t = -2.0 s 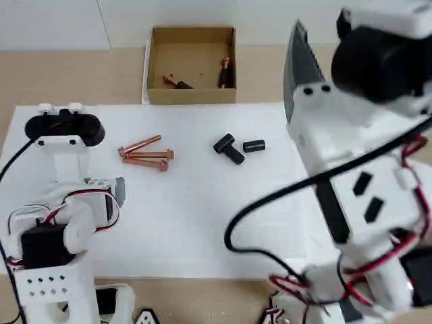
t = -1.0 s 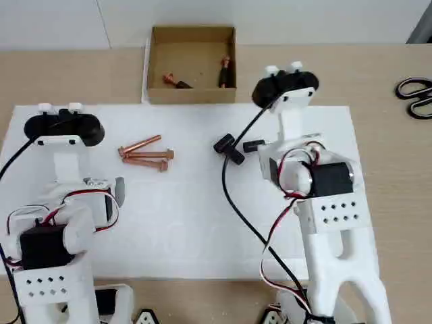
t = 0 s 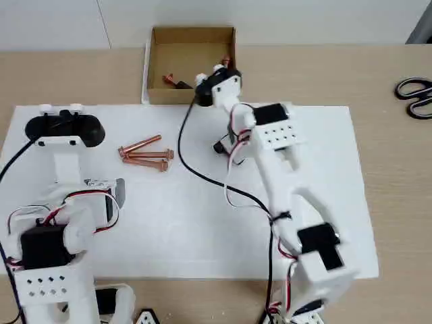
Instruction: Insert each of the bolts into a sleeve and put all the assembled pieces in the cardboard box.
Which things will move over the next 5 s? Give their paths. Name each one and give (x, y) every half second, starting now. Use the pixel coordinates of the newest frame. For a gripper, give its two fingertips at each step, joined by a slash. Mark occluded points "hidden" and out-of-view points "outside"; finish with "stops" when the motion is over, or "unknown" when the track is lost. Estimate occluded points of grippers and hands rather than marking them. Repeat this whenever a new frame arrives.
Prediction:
left gripper: (87, 180)/(121, 179) (88, 183)/(123, 182) (88, 183)/(123, 182) (88, 183)/(123, 182) (88, 183)/(123, 182) (88, 183)/(123, 182) (88, 183)/(123, 182) (88, 183)/(123, 182) (93, 166)/(124, 166) (99, 144)/(125, 146) (138, 154)/(153, 172)
right gripper: (227, 146)/(244, 135) (225, 154)/(240, 144) (227, 157)/(241, 147) (229, 157)/(241, 148) (230, 156)/(242, 148) (234, 154)/(246, 148) (240, 155)/(252, 153) (241, 156)/(253, 154) (247, 151)/(259, 149) (254, 145)/(267, 143) (256, 144)/(269, 142)

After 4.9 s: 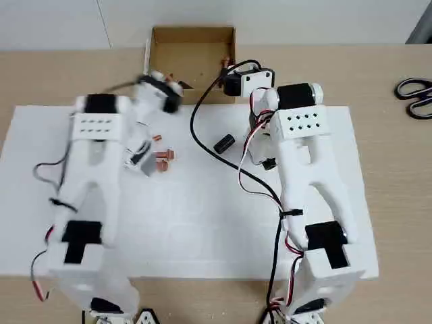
copper bolt: (146, 163) (146, 163) (146, 163) hidden hidden (163, 171) (160, 186) (161, 186) (160, 178) (144, 162) (117, 148)
left gripper: (136, 153)/(152, 171) (146, 158)/(159, 177) (149, 160)/(154, 169) (159, 162)/(164, 171) (168, 164)/(175, 173) (161, 161)/(170, 165) (159, 173)/(168, 176) (160, 172)/(169, 175) (159, 165)/(167, 167) (141, 150)/(150, 152) (112, 141)/(122, 141)
right gripper: (256, 144)/(269, 142) (256, 144)/(269, 142) (256, 144)/(269, 142) (255, 145)/(268, 143) (255, 147)/(268, 145) (255, 147)/(268, 145) (255, 147)/(268, 145) (255, 147)/(268, 145) (255, 147)/(268, 145) (260, 141)/(273, 138) (273, 152)/(289, 146)

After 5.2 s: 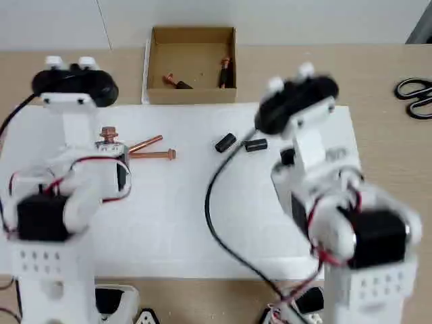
copper bolt: (109, 145) (131, 128) (171, 136) (210, 144) (217, 151) (214, 146) (214, 145) (215, 146) (216, 148) (216, 151) (216, 153)
black sleeve: (288, 159) hidden hidden (227, 191) (227, 190) (220, 194) (220, 193) (223, 190) stops
left gripper: (103, 142)/(115, 142) (125, 124)/(138, 120) (164, 131)/(178, 128) (204, 137)/(217, 137) (212, 143)/(225, 143) (208, 138)/(222, 138) (208, 137)/(222, 137) (209, 138)/(223, 138) (209, 141)/(223, 141) (210, 144)/(223, 144) (210, 146)/(223, 146)
right gripper: (279, 163)/(296, 156) (242, 186)/(256, 178) (232, 190)/(246, 182) (223, 195)/(236, 186) (220, 195)/(234, 186) (212, 199)/(227, 190) (213, 198)/(227, 188) (216, 196)/(229, 184) stops

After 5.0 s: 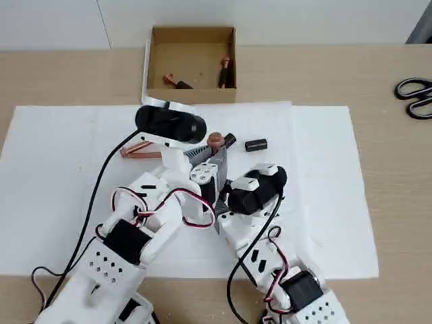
copper bolt: (216, 153) (221, 169) (221, 173) (221, 177) (224, 180) (234, 182) (254, 173) (256, 123) (232, 56) hidden hidden
black sleeve: (224, 189) (225, 189) (224, 188) (224, 188) (225, 187) (236, 188) (252, 187) hidden hidden hidden hidden
left gripper: (210, 146)/(223, 146) (215, 163)/(229, 165) (215, 167)/(231, 171) (214, 171)/(232, 176) (202, 173)/(224, 179) (144, 164)/(174, 168) (104, 163)/(139, 167) (104, 165)/(138, 169) (104, 166)/(139, 170) stops
right gripper: (217, 195)/(229, 183) (219, 194)/(231, 183) (218, 194)/(231, 183) (218, 193)/(230, 182) (219, 192)/(232, 182) (228, 189)/(242, 182) (246, 178)/(262, 172) (247, 128)/(263, 123) (224, 62)/(239, 57) (217, 65)/(237, 56) (210, 67)/(235, 56)

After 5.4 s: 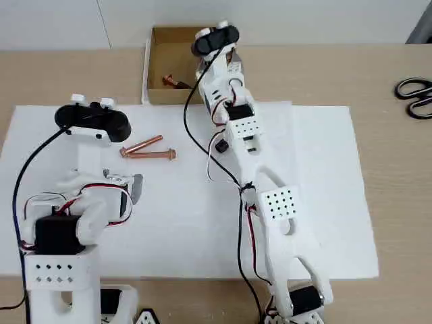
left gripper: (106, 169)/(140, 174) (104, 167)/(138, 172) (85, 164)/(121, 166) (53, 165)/(94, 160) (38, 175)/(85, 171) (42, 181)/(89, 177) (43, 182)/(90, 179) (47, 182)/(93, 180) stops
right gripper: (205, 70)/(233, 56) (237, 43)/(269, 34) (295, 18)/(331, 12) (381, 1)/(421, 0) (378, 52)/(422, 51) (318, 157)/(374, 156) (296, 178)/(337, 178) (276, 183)/(316, 178) (273, 166)/(311, 160) (270, 149)/(306, 144) (265, 139)/(294, 135)

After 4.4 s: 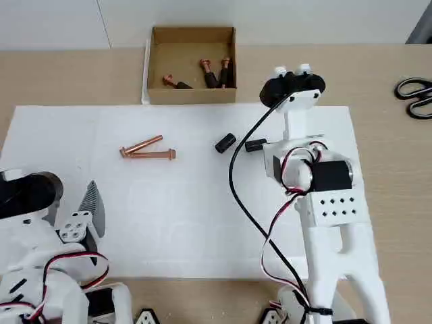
right gripper: (271, 151)/(307, 146) (266, 141)/(297, 137) (259, 144)/(280, 132) (252, 159)/(263, 137) (252, 156)/(260, 137) (251, 152)/(259, 137) (251, 149)/(261, 137) (250, 144)/(262, 137) (250, 143)/(262, 139) stops

